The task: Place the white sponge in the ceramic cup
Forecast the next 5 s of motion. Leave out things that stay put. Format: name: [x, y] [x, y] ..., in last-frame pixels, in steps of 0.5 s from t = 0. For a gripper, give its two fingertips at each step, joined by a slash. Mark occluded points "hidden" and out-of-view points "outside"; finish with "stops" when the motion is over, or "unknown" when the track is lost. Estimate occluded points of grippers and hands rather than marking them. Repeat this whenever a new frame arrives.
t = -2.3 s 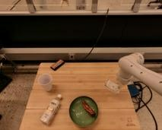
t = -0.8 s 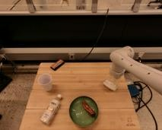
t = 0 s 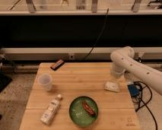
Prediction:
white sponge: [112, 87] [112, 87] [112, 87] [112, 87] [112, 87] [112, 87] [112, 85] [112, 82] [105, 81] [96, 79] [90, 79]
robot's right gripper: [117, 85]/[109, 78] [118, 90]/[107, 77] [118, 90]/[108, 77] [116, 92]/[107, 79] [115, 93]/[108, 80] [115, 93]/[110, 82] [114, 89]/[112, 86] [113, 83]/[113, 82] [105, 81]/[105, 80] [98, 81]/[97, 80] [96, 79]/[95, 78]

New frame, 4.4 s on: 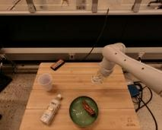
white sponge: [98, 79] [91, 79] [85, 78] [79, 77] [72, 77] [66, 76] [60, 75] [55, 75] [54, 75] [53, 75] [52, 75]
robot's right gripper: [99, 81]/[98, 80] [97, 78]/[96, 78] [89, 78]/[88, 77] [82, 78]/[81, 77] [76, 78]/[76, 77] [69, 76]/[68, 75] [64, 76]/[63, 75] [58, 75]/[57, 75] [54, 75]/[53, 75] [51, 75]/[50, 75] [49, 75]/[48, 75]

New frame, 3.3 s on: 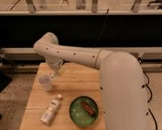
white sponge: [56, 75] [55, 75] [54, 75] [52, 75] [51, 75] [50, 75] [49, 75] [48, 75] [47, 75] [46, 76] [45, 76]
robot's right gripper: [60, 75]/[59, 75] [56, 75]/[55, 75] [53, 75]/[52, 75] [50, 75]/[49, 75] stops

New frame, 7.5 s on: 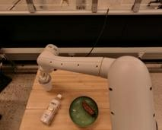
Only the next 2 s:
robot's right gripper: [46, 75]/[44, 75] [51, 75]/[40, 76] [54, 76]/[36, 77] stops

